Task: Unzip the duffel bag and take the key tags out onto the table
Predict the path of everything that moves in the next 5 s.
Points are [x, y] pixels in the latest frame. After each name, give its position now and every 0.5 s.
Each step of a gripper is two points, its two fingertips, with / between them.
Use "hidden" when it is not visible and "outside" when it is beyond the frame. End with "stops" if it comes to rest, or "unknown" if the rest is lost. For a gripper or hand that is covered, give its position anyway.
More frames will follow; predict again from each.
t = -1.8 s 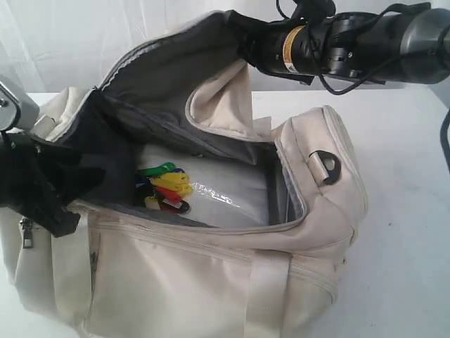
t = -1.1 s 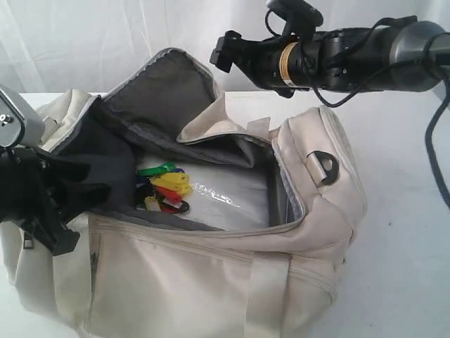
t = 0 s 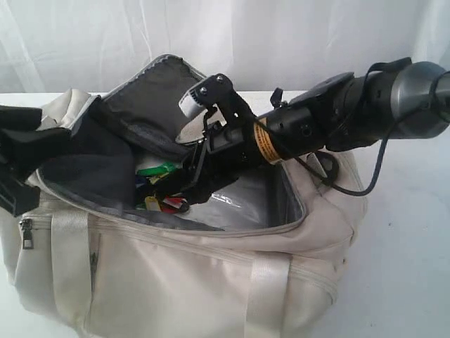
bunch of colourful key tags: [162, 188] [160, 194] [158, 193] [156, 192] [155, 188] [152, 179] [161, 141] [212, 91] [323, 87] [388, 163] [382, 216]
robot's left gripper: [39, 118]/[73, 137] outside outside outside stops
robot's right gripper: [156, 189]/[178, 164] [156, 222]/[175, 186] [138, 196]/[164, 167] [136, 203]/[158, 180] [143, 193]/[151, 186] [152, 143]/[154, 142] [153, 91]/[154, 91] [195, 15]/[196, 14] outside [435, 102]/[437, 101] [409, 158]/[411, 158]

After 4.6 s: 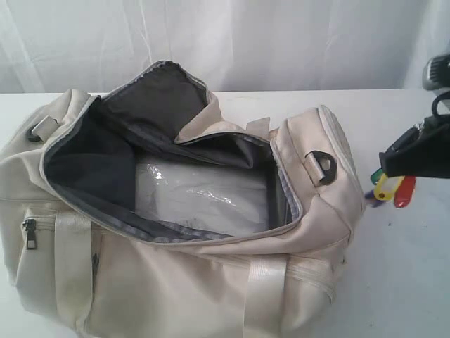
bunch of colourful key tags: [391, 185] [380, 224] [379, 226] [381, 231] [396, 240] stops
robot's right gripper: [430, 121]/[432, 120] [404, 166]/[406, 166] [392, 191]/[393, 191] [386, 178]/[407, 175] [401, 140]/[441, 138] outside outside stops

